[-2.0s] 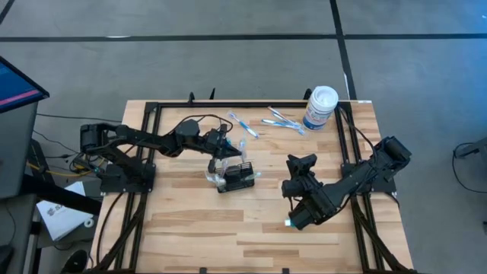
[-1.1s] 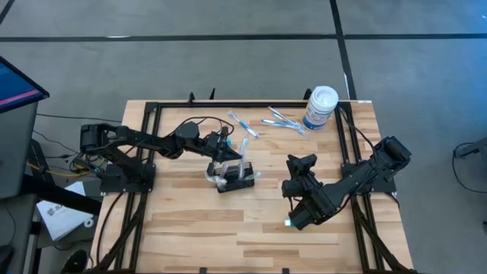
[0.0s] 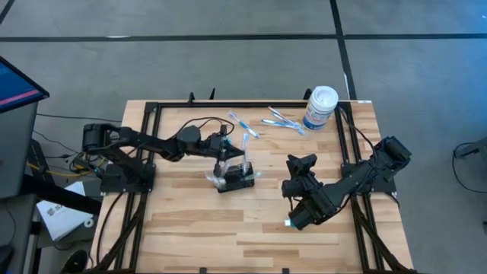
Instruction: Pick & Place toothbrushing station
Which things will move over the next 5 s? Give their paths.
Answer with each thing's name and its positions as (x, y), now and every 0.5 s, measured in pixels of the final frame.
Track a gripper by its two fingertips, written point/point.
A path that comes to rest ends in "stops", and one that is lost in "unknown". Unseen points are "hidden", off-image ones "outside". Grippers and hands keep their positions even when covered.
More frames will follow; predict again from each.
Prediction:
white and lavender toothbrush: (245, 153) (247, 151) (246, 148) (247, 153) (248, 159) (250, 164) stops
robot's left gripper: (245, 153)/(245, 153) (245, 151)/(245, 151) (246, 148)/(246, 148) (246, 154)/(246, 154) (246, 158)/(246, 159) (246, 158)/(246, 162) (244, 145)/(244, 149) (240, 128)/(241, 130) (234, 115)/(235, 117) (231, 109)/(232, 111) (231, 109)/(232, 111)
robot's right gripper: (287, 160)/(288, 155) (287, 159)/(288, 154) (287, 158)/(288, 153) (287, 158)/(288, 154) (287, 158)/(288, 154) (287, 159)/(288, 154) (288, 158)/(290, 153) (301, 146)/(304, 141) (305, 142)/(308, 137) (283, 136)/(285, 131) (271, 112)/(273, 106)

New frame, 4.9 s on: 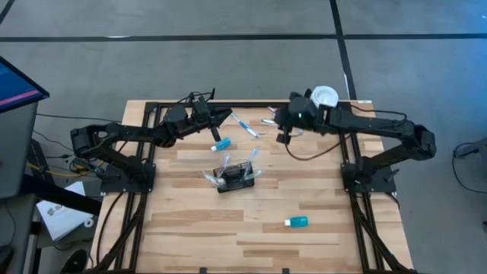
robot's left gripper: (231, 109)/(232, 111) (233, 113)/(234, 114) (236, 121)/(237, 123) stops
robot's right gripper: (272, 118)/(274, 112) (258, 103)/(259, 98) (251, 99)/(252, 94) (250, 107)/(251, 103) (247, 121)/(248, 117) (243, 122)/(243, 118) (240, 120)/(241, 116) (243, 116)/(244, 112) (251, 126)/(252, 123) (257, 133)/(257, 130) (256, 135)/(256, 131)

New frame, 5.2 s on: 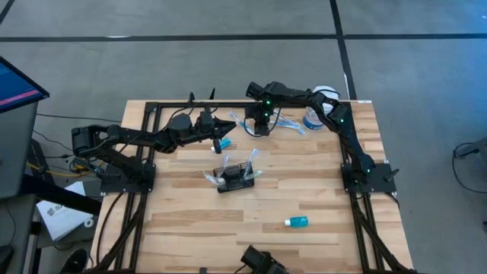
robot's left gripper: (236, 123)/(237, 125) (236, 123)/(237, 125) (236, 122)/(236, 124) (233, 117)/(234, 118) (224, 104)/(224, 105) (226, 102)/(226, 103) (235, 110)/(236, 111) (239, 118)/(239, 119) stops
robot's right gripper: (255, 134)/(255, 130) (256, 132)/(256, 128) (255, 128)/(255, 124) (256, 127)/(256, 123) (260, 137)/(259, 133) (262, 147)/(260, 143) (262, 149)/(260, 145) (261, 153)/(259, 150) stops

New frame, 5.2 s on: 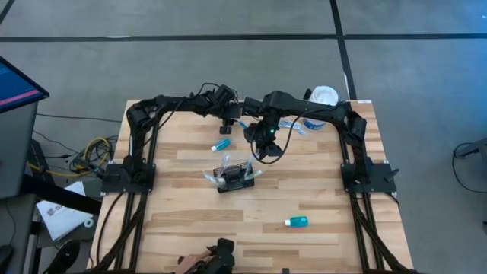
blue and white toothbrush: (244, 126) (245, 126) (246, 126) (244, 123) (242, 119) (242, 118) (243, 118) (244, 117) (246, 116) stops
robot's left gripper: (237, 117)/(237, 121) (234, 119)/(234, 121) (235, 120)/(235, 120) (235, 115)/(235, 115) (231, 108)/(231, 108) (231, 111)/(231, 111) (229, 108)/(229, 108) (230, 108)/(230, 108) (233, 106)/(233, 106) (236, 108)/(236, 108) (237, 109)/(237, 109)
robot's right gripper: (261, 159)/(258, 155) (261, 160)/(258, 156) (261, 160)/(258, 156) (260, 160)/(258, 156) (250, 145)/(249, 141) (245, 130)/(244, 125) (246, 114)/(245, 110) (245, 112)/(245, 108) (243, 113)/(242, 109) (240, 116)/(239, 109) (238, 112)/(238, 111)

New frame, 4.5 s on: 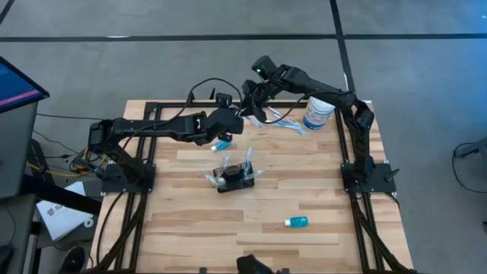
blue and white toothbrush: (249, 117) (246, 114) (244, 112) (244, 108) (252, 109) (266, 112) (272, 121) (268, 138) (261, 151) (253, 159) (250, 161)
robot's left gripper: (236, 108)/(236, 108) (237, 109)/(237, 109) (236, 107)/(236, 108) (227, 97)/(228, 98) (225, 99)/(225, 99) (225, 100)/(225, 100) (225, 100)/(225, 100) (225, 99)/(225, 100) (225, 99)/(225, 100) (228, 102)/(228, 103) (228, 102)/(228, 103)
robot's right gripper: (240, 116)/(239, 109) (238, 112)/(238, 111) (239, 111)/(239, 111) (241, 108)/(241, 108) (248, 105)/(247, 105) (264, 112)/(264, 112) (275, 126)/(275, 125) (262, 136)/(262, 136) (257, 148)/(256, 148) (251, 154)/(251, 154) (250, 155)/(250, 155)

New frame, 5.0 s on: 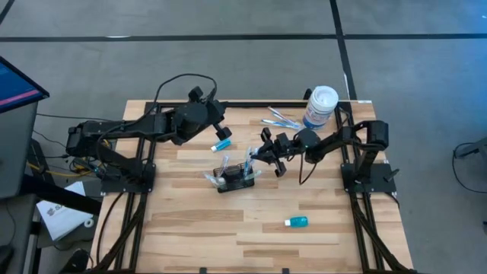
blue and white toothbrush: (250, 161) (244, 163) (243, 166) stops
robot's right gripper: (250, 155)/(250, 155) (243, 156)/(243, 156) (242, 159)/(241, 158) (243, 163)/(242, 161) (245, 163)/(243, 160) (248, 163)/(244, 157) (252, 154)/(249, 150) (254, 147)/(251, 143) stops

